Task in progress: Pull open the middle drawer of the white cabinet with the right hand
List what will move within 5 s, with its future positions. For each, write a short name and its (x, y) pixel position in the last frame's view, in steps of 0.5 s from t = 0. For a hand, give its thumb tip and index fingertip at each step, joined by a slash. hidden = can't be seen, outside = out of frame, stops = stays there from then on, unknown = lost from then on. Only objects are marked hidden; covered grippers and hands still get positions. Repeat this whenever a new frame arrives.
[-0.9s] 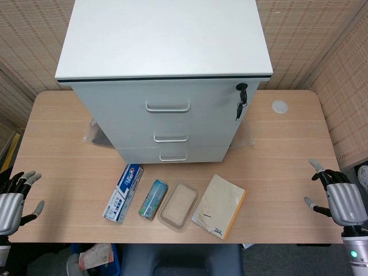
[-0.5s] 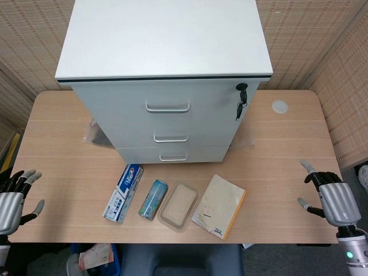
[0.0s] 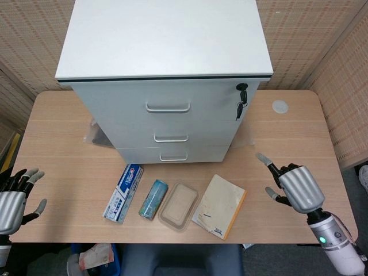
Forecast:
white middle drawer: (170, 135) (170, 135) (170, 135) (170, 135) (170, 135) (170, 137) (170, 140) (170, 141) (170, 142) (170, 146) (170, 151)
right robot hand: (267, 189)/(258, 155) (232, 177)/(214, 146) (208, 170)/(184, 140) (200, 167)/(173, 137) (196, 168)/(170, 139) (197, 170)/(173, 143) (199, 177)/(174, 151) (199, 177)/(174, 152) (198, 178)/(173, 155) (198, 186)/(173, 165) (199, 195)/(173, 176)

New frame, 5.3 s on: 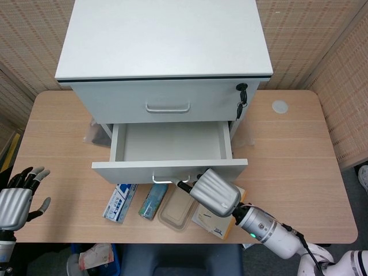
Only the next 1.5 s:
right robot hand: (200, 198)/(172, 180) (214, 198)/(187, 171) (266, 181)/(255, 151) (304, 181)/(298, 147)

